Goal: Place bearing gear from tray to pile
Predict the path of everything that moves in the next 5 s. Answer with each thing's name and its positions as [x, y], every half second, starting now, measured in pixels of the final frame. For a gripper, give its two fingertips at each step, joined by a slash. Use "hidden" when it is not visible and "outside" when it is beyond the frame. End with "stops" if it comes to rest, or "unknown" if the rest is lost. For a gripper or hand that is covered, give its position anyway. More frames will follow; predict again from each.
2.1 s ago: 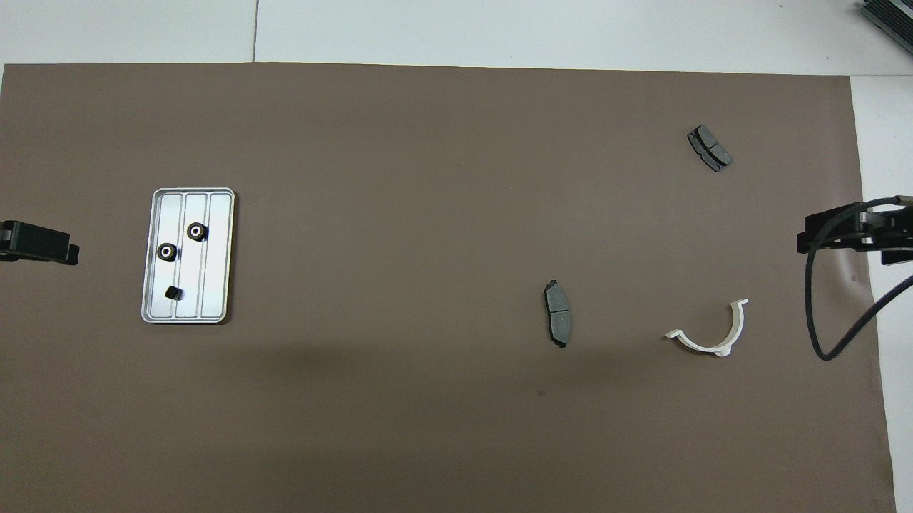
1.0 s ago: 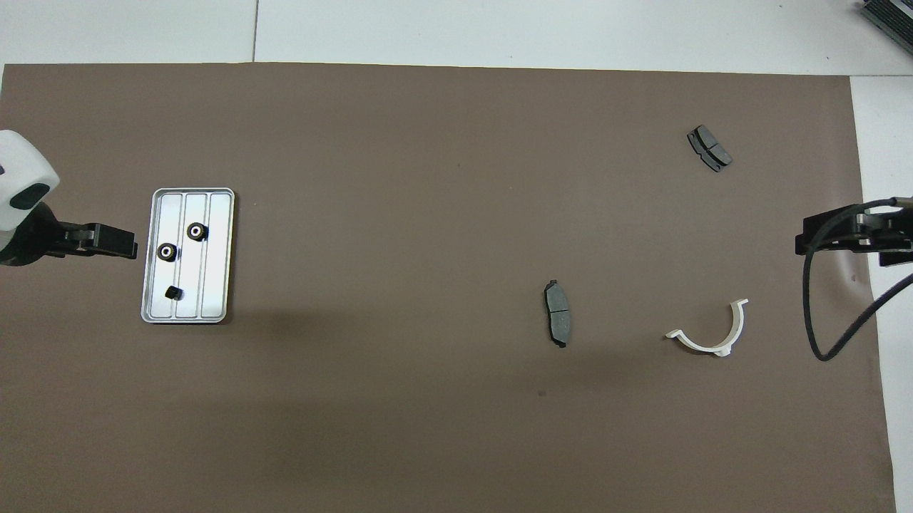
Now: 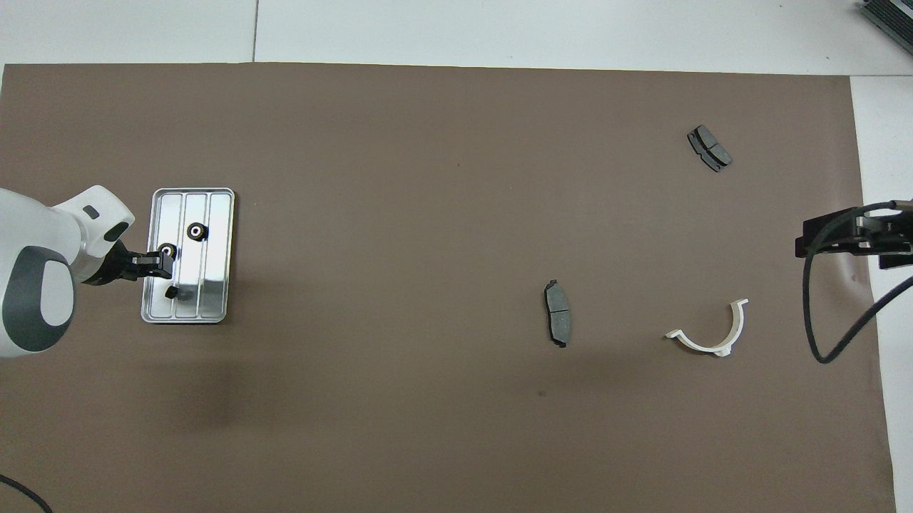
small black bearing gear: [173, 292] [173, 292] [173, 292] [173, 292] [173, 292] [173, 290] [196, 270] [269, 239] [377, 240] [485, 250] [501, 257]
robot's left gripper: [165, 270]/[131, 272] [172, 277]/[144, 279] [176, 286]/[152, 289] [180, 291]/[160, 294] [177, 292]/[164, 295] [175, 293]/[167, 294] [179, 271]/[171, 273] [277, 245]/[269, 247] [402, 242]/[395, 246] [475, 248]/[469, 251] [493, 253]/[487, 256]

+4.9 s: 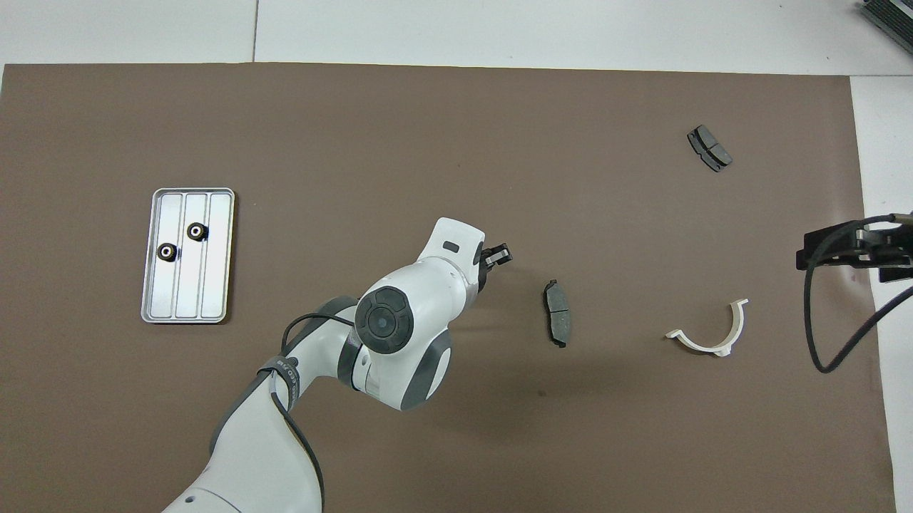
black bearing gear with silver centre: [197, 231] [197, 231] [197, 231] [197, 231] [197, 231] [197, 231] [197, 231] [197, 231] [197, 231] [197, 231] [280, 206]
robot's left gripper: [493, 252]/[487, 255] [502, 254]/[483, 264] [500, 242]/[466, 260] [422, 196]/[390, 216] [272, 196]/[234, 211] [198, 200]/[158, 208] [202, 210]/[167, 215] [214, 230]/[185, 233] [207, 232]/[189, 234] [203, 223]/[184, 225] [294, 213]/[274, 217]
robot's right gripper: [882, 271]/[803, 260] [882, 271]/[803, 260] [882, 268]/[804, 256] [803, 224]/[727, 223] [600, 221]/[538, 219] [521, 239]/[471, 240] [523, 257]/[489, 260] [517, 256]/[490, 259] [512, 258]/[498, 259] [529, 247]/[517, 248] [645, 191]/[632, 190]

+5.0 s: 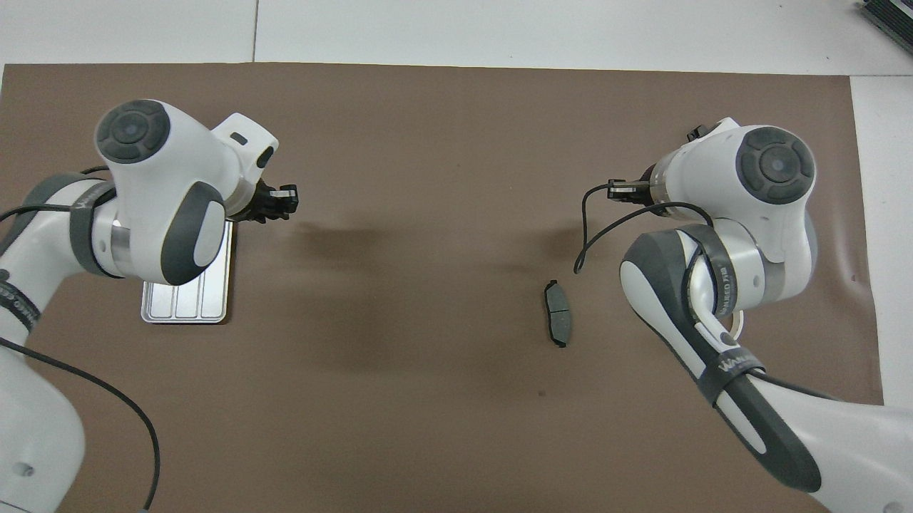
black bearing gear with silver centre: [282, 205] hidden hidden [456, 264] [456, 264] hidden hidden hidden hidden hidden hidden
black bearing gear with silver centre: hidden hidden [167, 252] [167, 252] [167, 252] [167, 252] [167, 252] [167, 252] [168, 249] [200, 234] [332, 224]
robot's left gripper: [298, 214]/[278, 218] [410, 240]/[390, 244] [458, 262]/[439, 264] [447, 239]/[399, 247] [282, 189]/[232, 200] [174, 207]/[128, 215] [180, 230]/[141, 237] [180, 243]/[148, 249] [176, 248]/[158, 252] [190, 226]/[172, 230] [329, 229]/[311, 235]
robot's right gripper: [647, 190]/[634, 189] [640, 179]/[628, 178] [668, 167]/[622, 162] [680, 189]/[620, 187] [577, 222]/[519, 226] [492, 252]/[440, 257] [483, 259]/[443, 264] [476, 262]/[447, 266] [481, 246]/[462, 248] [634, 207]/[613, 209] [726, 223]/[706, 227]

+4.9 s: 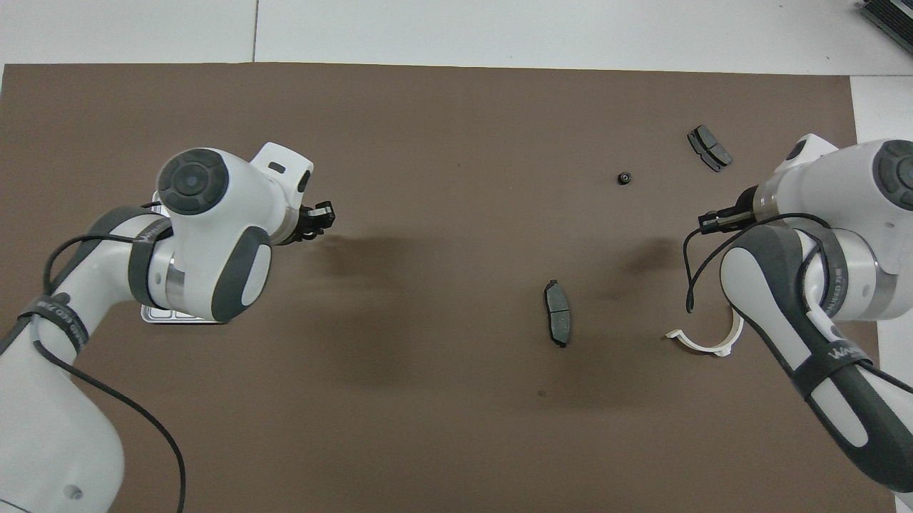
black bearing gear with silver centre: [320, 221] [428, 248] hidden [449, 266] [449, 266] hidden hidden hidden hidden hidden [646, 275]
robot's left gripper: [312, 225]/[294, 231] [437, 256]/[419, 261] [466, 257]/[433, 265] [368, 193]/[326, 205] [166, 181]/[114, 191] [92, 196]/[25, 205] [124, 198]/[53, 205] [112, 184]/[38, 191] [114, 186]/[31, 187] [127, 215]/[48, 214] [105, 215]/[25, 217]
robot's right gripper: [723, 220]/[703, 224] [718, 228]/[695, 233] [731, 214]/[679, 221] [611, 225]/[555, 227] [493, 255]/[441, 259] [476, 258]/[437, 263] [465, 262]/[441, 266] [483, 242]/[464, 243] [636, 231]/[615, 234] [665, 264]/[647, 268] [668, 265]/[633, 271]

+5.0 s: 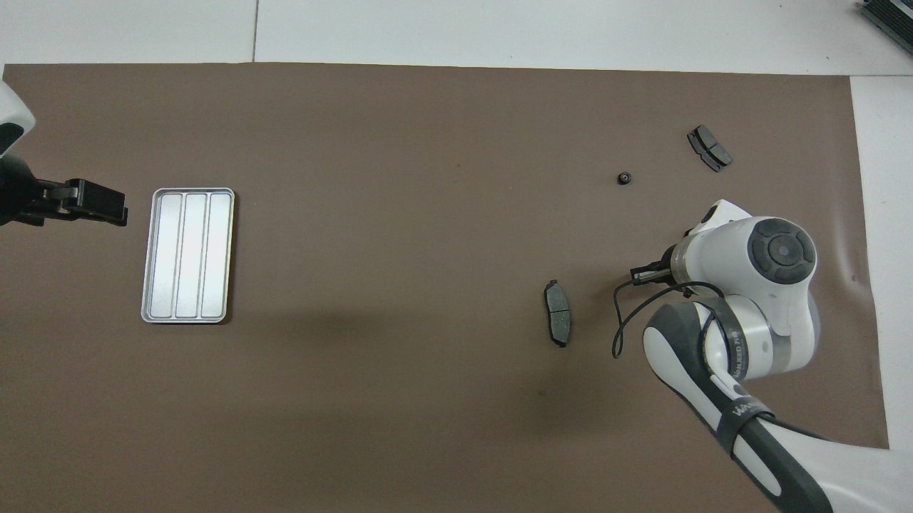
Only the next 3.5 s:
robot's right gripper: [668, 264]/[632, 270] [733, 228]/[675, 221] [814, 226]/[744, 214] outside/[849, 228] outside/[836, 231] outside/[835, 244] stops

